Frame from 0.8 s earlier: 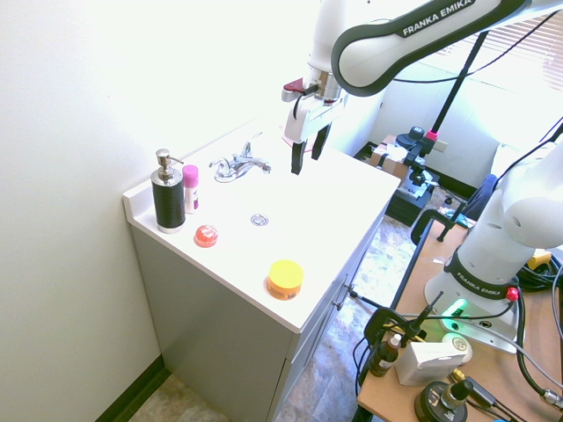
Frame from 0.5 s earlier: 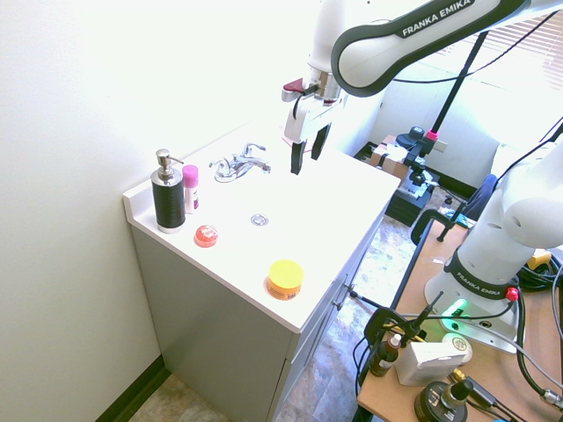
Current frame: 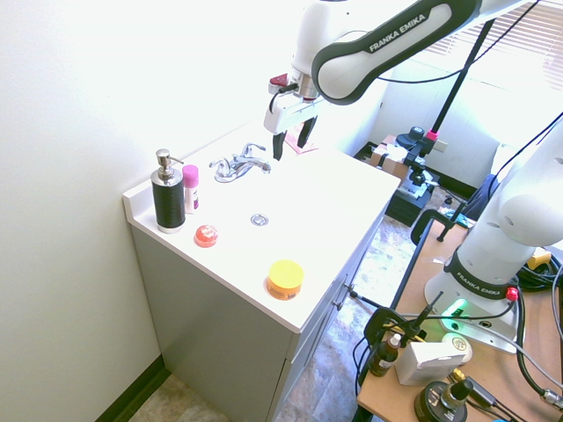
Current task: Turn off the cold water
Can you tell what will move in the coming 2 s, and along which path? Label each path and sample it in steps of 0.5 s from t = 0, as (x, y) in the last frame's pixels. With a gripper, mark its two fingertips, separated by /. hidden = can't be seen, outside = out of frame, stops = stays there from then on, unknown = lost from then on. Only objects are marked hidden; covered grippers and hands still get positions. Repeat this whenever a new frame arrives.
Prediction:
white robot gripper with black fingers: (277, 160)/(300, 148) (271, 156)/(294, 144) (266, 151)/(289, 140) (264, 148)/(287, 136) (263, 145)/(286, 133)

